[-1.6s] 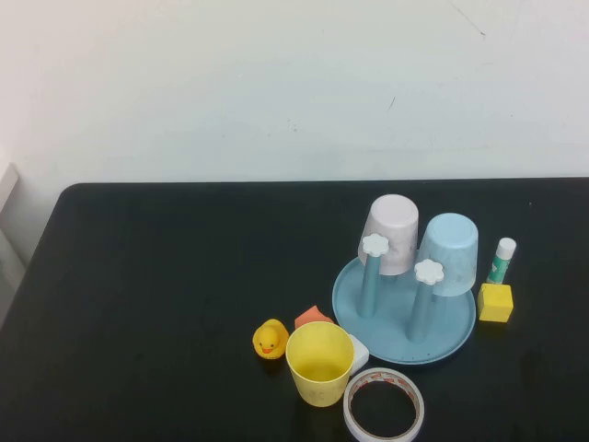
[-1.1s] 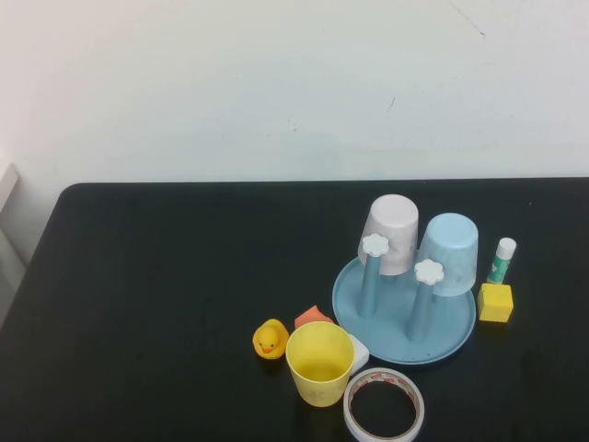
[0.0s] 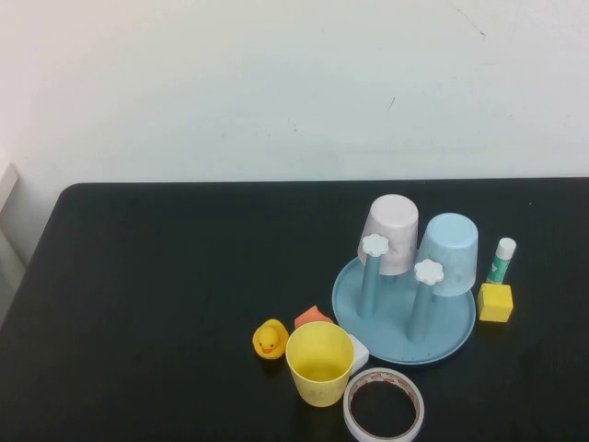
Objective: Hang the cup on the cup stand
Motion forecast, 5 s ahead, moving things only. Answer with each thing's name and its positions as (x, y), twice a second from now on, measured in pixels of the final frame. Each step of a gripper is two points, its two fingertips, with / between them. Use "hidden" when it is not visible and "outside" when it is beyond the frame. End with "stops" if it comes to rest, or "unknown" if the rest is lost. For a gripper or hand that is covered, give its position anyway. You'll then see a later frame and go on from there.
yellow plastic cup: (319, 364) (319, 364) (319, 364) (319, 364) (319, 364) (319, 364) (319, 346) (317, 300) (313, 264) (293, 263) (273, 174)
robot's left gripper: outside outside (72, 363)/(72, 363) (145, 356)/(145, 356) (259, 313)/(276, 332) (296, 331)/(332, 359) (316, 342)/(339, 358) (329, 335)/(330, 336) (325, 259)/(326, 261) (278, 225)/(280, 226) (260, 153)/(262, 154)

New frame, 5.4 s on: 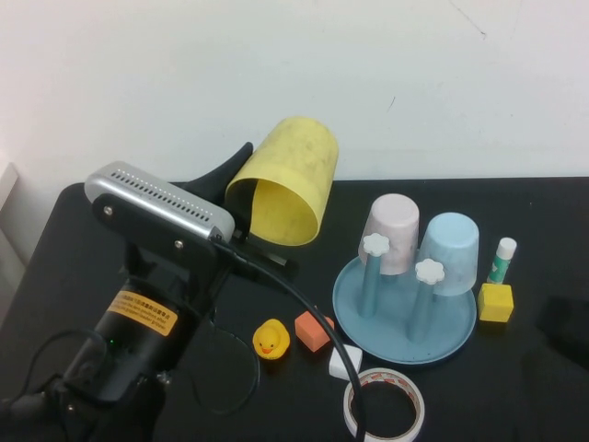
yellow plastic cup: (283, 181) (291, 190) (296, 196) (296, 197) (299, 200) (301, 202) (323, 191) (357, 170) (376, 181) (374, 222) (379, 238)
robot's left gripper: (268, 158)/(270, 159) (276, 166)/(278, 167) (283, 173)/(285, 174) (283, 175)/(285, 176) (289, 176)/(291, 177) (289, 177)/(293, 180) (270, 162)/(309, 184) (230, 265)/(248, 278) (220, 322)/(220, 322) stops
robot's right gripper: (538, 313)/(552, 332) (430, 184)/(439, 241) (330, 161)/(348, 217) (310, 151)/(329, 208) (293, 149)/(315, 205) (286, 160)/(306, 209) (317, 134)/(336, 178) (356, 133)/(379, 134) (352, 189)/(372, 155) (355, 234)/(371, 192) (359, 249)/(375, 210)

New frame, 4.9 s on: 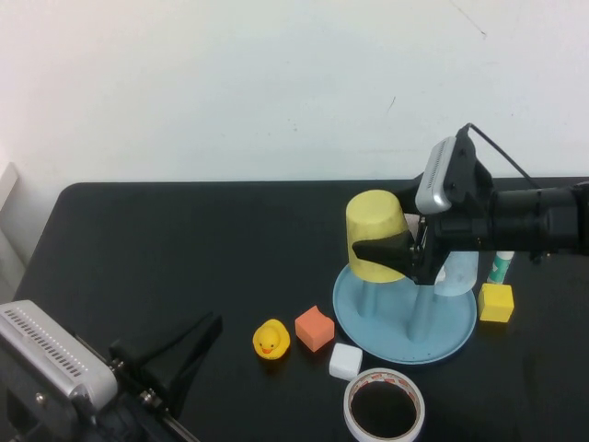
yellow plastic cup: (377, 236) (385, 250) (375, 271) stops
robot's left gripper: (221, 327)/(221, 327) (222, 331)/(222, 331) (209, 349)/(210, 349) outside outside outside outside outside stops
robot's right gripper: (359, 249)/(375, 210) (365, 249)/(386, 208) (365, 223)/(381, 197) (423, 118)/(423, 118) (520, 198)/(520, 198) outside outside outside outside outside outside

